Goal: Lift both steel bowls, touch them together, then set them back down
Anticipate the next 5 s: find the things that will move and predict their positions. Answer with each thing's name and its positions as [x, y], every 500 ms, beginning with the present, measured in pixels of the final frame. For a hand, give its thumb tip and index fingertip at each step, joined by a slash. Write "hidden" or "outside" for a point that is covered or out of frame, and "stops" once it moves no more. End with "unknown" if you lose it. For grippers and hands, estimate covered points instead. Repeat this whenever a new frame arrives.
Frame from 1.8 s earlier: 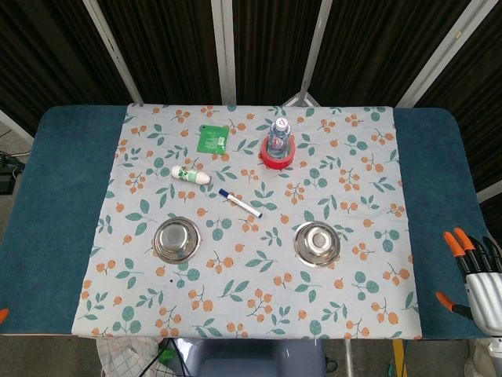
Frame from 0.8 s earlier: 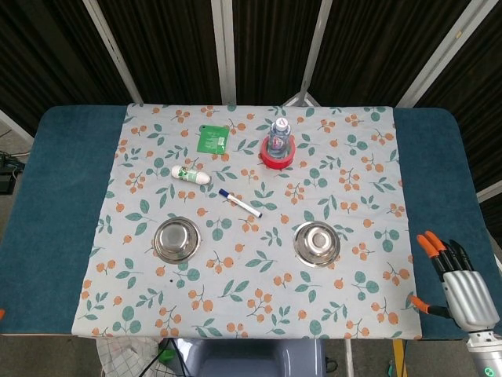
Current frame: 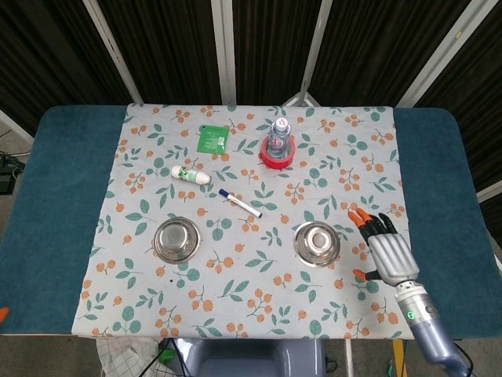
steel bowl: [317, 243] [317, 243] [317, 243] [317, 243] [315, 244] [311, 246] [311, 246] [321, 242] [332, 238] [339, 235] [344, 233]
left robot hand: [8, 309]/[0, 247] [11, 308]/[0, 246] [12, 307]/[0, 245] [11, 306]/[0, 244] [13, 306]/[0, 244] [23, 304]/[6, 242] [81, 292]/[81, 237] [127, 279]/[137, 225] [162, 269]/[174, 217] [173, 264]/[185, 215] [175, 263]/[186, 218]
right robot hand: [354, 271]/[349, 212] [325, 273]/[316, 218] [308, 271]/[296, 219] [309, 264]/[299, 217] [310, 265]/[301, 223] [306, 267]/[298, 226] [307, 267]/[300, 227] [316, 262]/[310, 221] [326, 257]/[322, 216] [333, 255]/[329, 213] [337, 254]/[333, 212]

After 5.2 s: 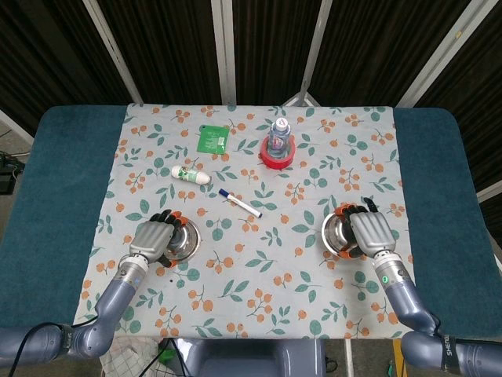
steel bowl: [177, 240] [176, 240] [169, 235] [176, 218] [176, 204] [199, 212] [219, 218] [236, 226] [232, 224] stops
steel bowl: [346, 232] [349, 231] [353, 226] [344, 214] [320, 214] [292, 217] [274, 219] [255, 229] stops
left robot hand: [177, 262]/[187, 220] [178, 262]/[187, 224] [174, 256]/[179, 216] [180, 239]/[179, 196] [182, 228]/[178, 178] [203, 237]/[200, 186] [224, 243]/[222, 191] [240, 252]/[240, 199] [236, 251]/[233, 198] [233, 251]/[229, 199] [237, 252]/[233, 201]
right robot hand: [339, 253]/[335, 211] [342, 251]/[339, 210] [346, 246]/[343, 204] [337, 237]/[337, 191] [317, 236]/[312, 186] [290, 239]/[284, 188] [272, 241]/[268, 191] [252, 253]/[249, 203] [254, 249]/[252, 199] [257, 249]/[255, 200] [255, 254]/[252, 204]

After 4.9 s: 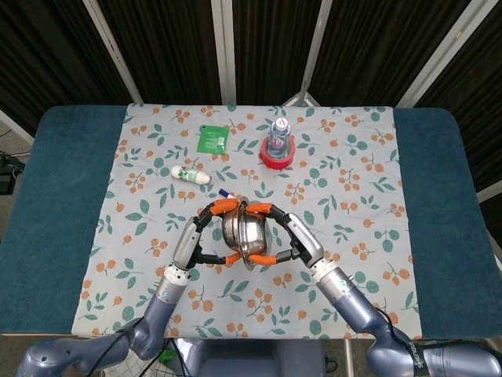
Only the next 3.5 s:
steel bowl: [235, 229] [217, 215] [159, 208] [134, 227] [148, 232] [163, 234] stops
steel bowl: [252, 233] [278, 218] [308, 212] [308, 228] [310, 234] [308, 238] stops
left robot hand: [241, 254]/[238, 203] [222, 241]/[216, 192] [164, 231]/[162, 185] [141, 247]/[140, 204] [155, 249]/[155, 210] [180, 251]/[183, 202] [176, 244]/[180, 188] [112, 244]/[112, 181]
right robot hand: [249, 258]/[246, 207] [275, 239]/[273, 190] [304, 237]/[297, 188] [308, 251]/[292, 209] [310, 254]/[293, 215] [306, 259]/[287, 214] [307, 243]/[299, 188] [358, 210]/[366, 152]

